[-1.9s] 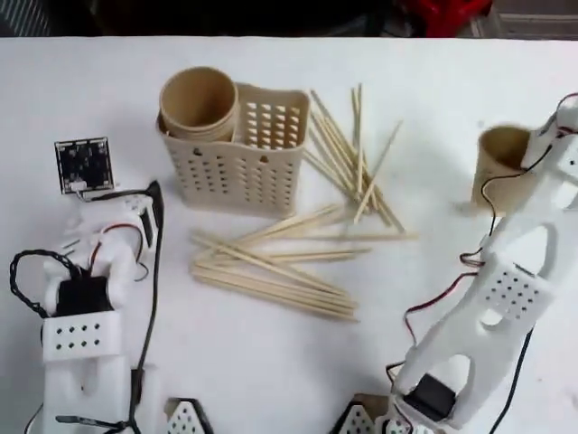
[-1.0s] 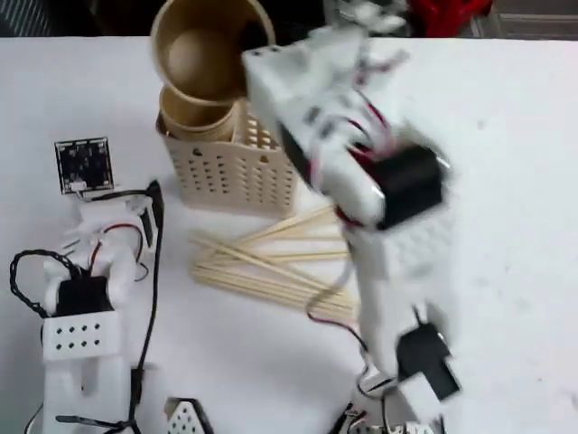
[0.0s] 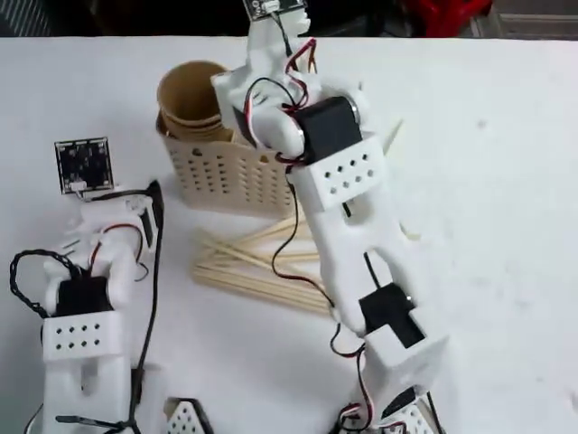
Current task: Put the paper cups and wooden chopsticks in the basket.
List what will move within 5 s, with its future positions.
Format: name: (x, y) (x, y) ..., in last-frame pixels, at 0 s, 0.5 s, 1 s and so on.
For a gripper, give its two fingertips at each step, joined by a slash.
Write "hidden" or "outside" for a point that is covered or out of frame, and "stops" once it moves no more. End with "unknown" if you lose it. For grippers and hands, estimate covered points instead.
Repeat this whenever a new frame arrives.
wooden chopstick: (378, 172) (378, 172) (378, 172) hidden hidden (379, 175) (393, 169) (411, 168) (411, 188) stops
right gripper: (226, 93)/(237, 90) (221, 108)/(239, 102) (235, 108)/(263, 101) (276, 108)/(303, 105) (316, 136)/(337, 133) (355, 163)/(371, 162) (386, 168)/(398, 169) (409, 173)/(417, 174) (424, 223)/(435, 222) (424, 205)/(446, 201) (402, 190)/(428, 183)

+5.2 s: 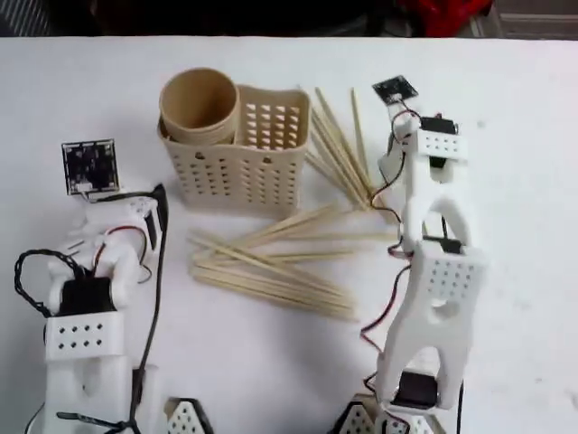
wooden chopstick: (414, 189) (421, 183) (437, 158) (405, 147) (325, 92) (282, 99) (266, 121) (247, 124) stops
wooden chopstick: (363, 147) (363, 147) (363, 147) (363, 147) hidden hidden (363, 147) (363, 147) (363, 149) (359, 152) (429, 183)
wooden chopstick: (346, 145) (346, 145) (346, 145) (346, 145) hidden hidden (346, 145) (346, 145) (346, 145) (342, 145) (365, 143)
right gripper: (394, 188)/(420, 182) (414, 177)/(424, 175) (430, 152)/(439, 151) (401, 135)/(411, 133) (322, 72)/(332, 70) (297, 78)/(319, 75) (347, 130)/(374, 125) (371, 166)/(394, 159) (363, 175)/(383, 169) (364, 177)/(375, 175) (432, 210)/(442, 209)

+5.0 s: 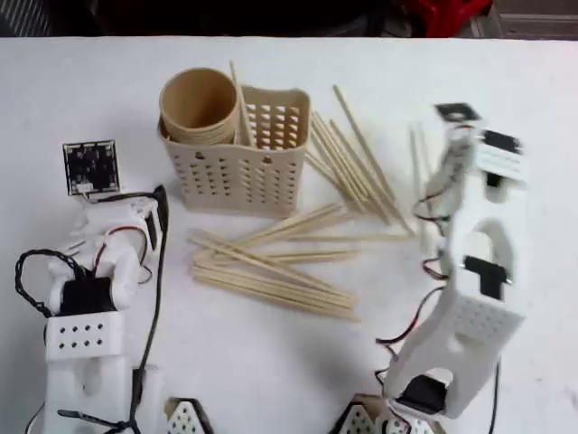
wooden chopstick: (429, 183) (456, 207) (458, 207) (461, 207) (468, 208) (473, 209) (468, 202) (462, 194) (383, 142) (304, 89) (275, 77)
left gripper: (120, 230)/(129, 230) (120, 230)/(129, 230) (120, 230)/(129, 230) (120, 230)/(129, 230) (120, 230)/(129, 230) (120, 230)/(129, 230) (121, 230)/(130, 230) (121, 231)/(130, 231) (126, 235)/(135, 235) (130, 240)/(139, 240) (134, 242)/(143, 242)
right gripper: (432, 210)/(442, 209) (456, 240)/(468, 238) (424, 200)/(448, 198) (439, 193)/(463, 194) (453, 206)/(477, 207) (469, 210)/(479, 210) (464, 209)/(474, 208) (459, 208)/(470, 206) (379, 137)/(390, 137) (298, 66)/(310, 68) (269, 82)/(281, 79)

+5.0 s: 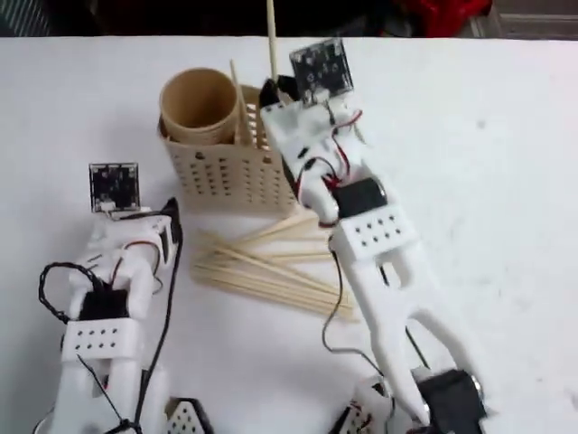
wooden chopstick: (275, 77) (252, 122) (256, 127) stops
wooden chopstick: (365, 143) (365, 143) (365, 143) (365, 143) (365, 143) (397, 159) (476, 200) (513, 233) (493, 248) stops
right gripper: (269, 82)/(281, 79) (293, 132)/(325, 127) (359, 206)/(387, 193) (373, 180)/(394, 169) (373, 176)/(390, 169) (406, 190)/(417, 186) (481, 229)/(490, 228) (512, 269)/(524, 268) (478, 283)/(501, 280) (464, 247)/(489, 244) (486, 246)/(499, 246)

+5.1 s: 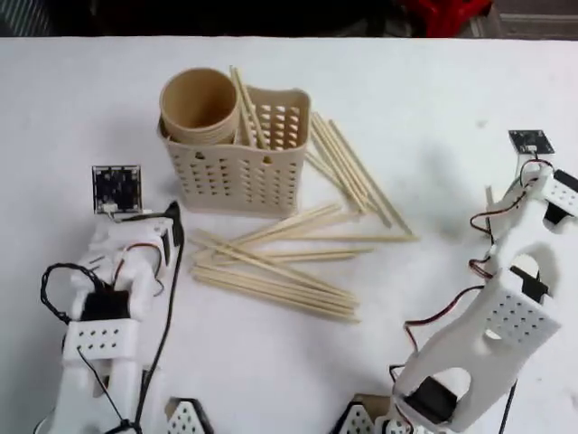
wooden chopstick: (495, 249) (521, 237) (428, 175) (334, 114) (273, 89) (260, 120) (258, 127) stops
wooden chopstick: (372, 177) (372, 177) hidden hidden hidden hidden (372, 177) (372, 177) (374, 175) (389, 178) (453, 212)
right gripper: (490, 246)/(501, 246) (516, 220)/(526, 221) (423, 148)/(434, 149) (331, 77)/(342, 77) (287, 48)/(304, 48) (315, 83)/(347, 82) (379, 165)/(407, 155) (379, 186)/(401, 175) (376, 185)/(392, 177) (390, 190)/(400, 186) (454, 230)/(463, 229)

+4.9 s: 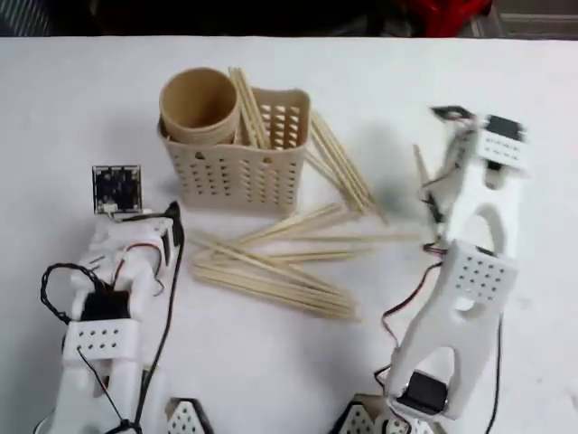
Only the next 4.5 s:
wooden chopstick: (434, 203) (527, 246) (495, 264) (495, 264) (495, 264) (456, 194) (418, 124) (327, 59) (294, 59) (299, 72)
right gripper: (436, 222)/(446, 221) (524, 262)/(533, 262) (490, 288)/(510, 286) (470, 253)/(497, 250) (472, 246)/(498, 245) (444, 167)/(467, 167) (415, 89)/(436, 89) (327, 29)/(343, 27) (292, 24)/(303, 22) (293, 40)/(305, 38)

